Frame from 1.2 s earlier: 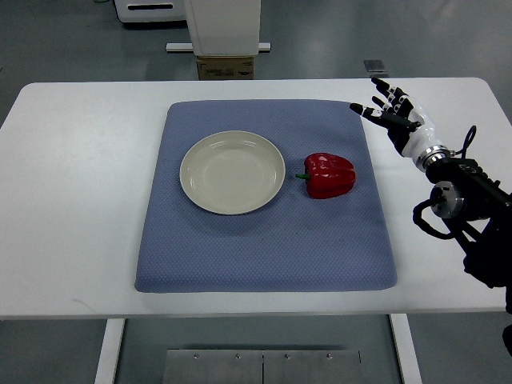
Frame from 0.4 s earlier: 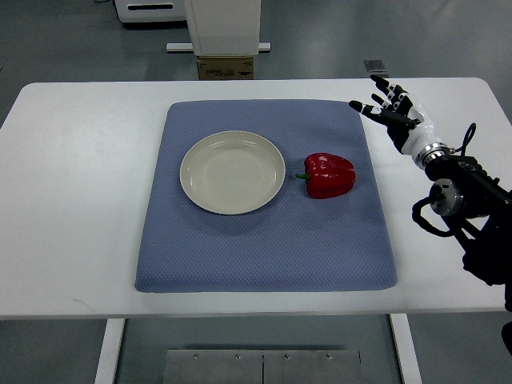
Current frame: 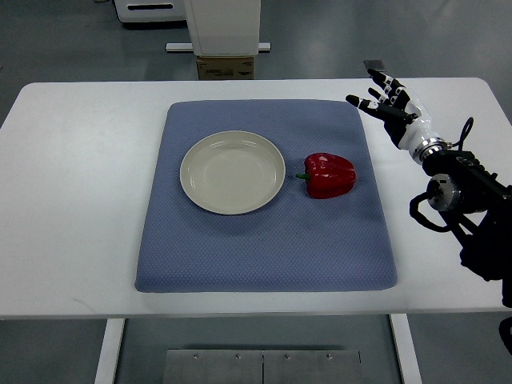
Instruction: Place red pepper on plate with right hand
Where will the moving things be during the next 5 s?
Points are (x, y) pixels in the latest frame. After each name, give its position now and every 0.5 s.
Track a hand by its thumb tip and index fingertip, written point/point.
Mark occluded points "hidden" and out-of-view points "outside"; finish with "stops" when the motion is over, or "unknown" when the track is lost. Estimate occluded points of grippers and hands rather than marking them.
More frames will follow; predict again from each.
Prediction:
red bell pepper: (329, 175) (329, 175) (329, 175) (329, 175) (329, 175) (329, 175) (329, 175) (329, 175) (328, 168) (314, 148) (270, 148)
five-fingered robot hand: (346, 98)/(368, 70) (346, 93)/(367, 66) (344, 92)/(365, 63) (338, 102)/(354, 67) (329, 134)/(331, 88) (317, 175)/(302, 125) (323, 191)/(303, 142) (324, 195)/(304, 151) (322, 189)/(304, 148) (306, 169)/(292, 127) (261, 168)/(247, 126)

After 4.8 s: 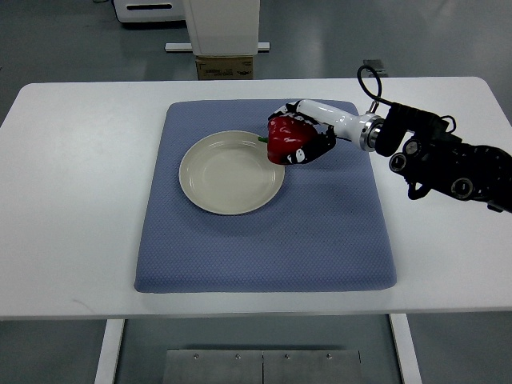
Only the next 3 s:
red bell pepper: (291, 140) (247, 156) (232, 162) (234, 164) (239, 166) stops
five-fingered robot hand: (282, 160)/(269, 118) (239, 176)/(223, 134) (223, 181)/(210, 139) (223, 184)/(213, 142) (227, 191)/(213, 142) (275, 138)/(279, 92) (336, 120)/(360, 91)

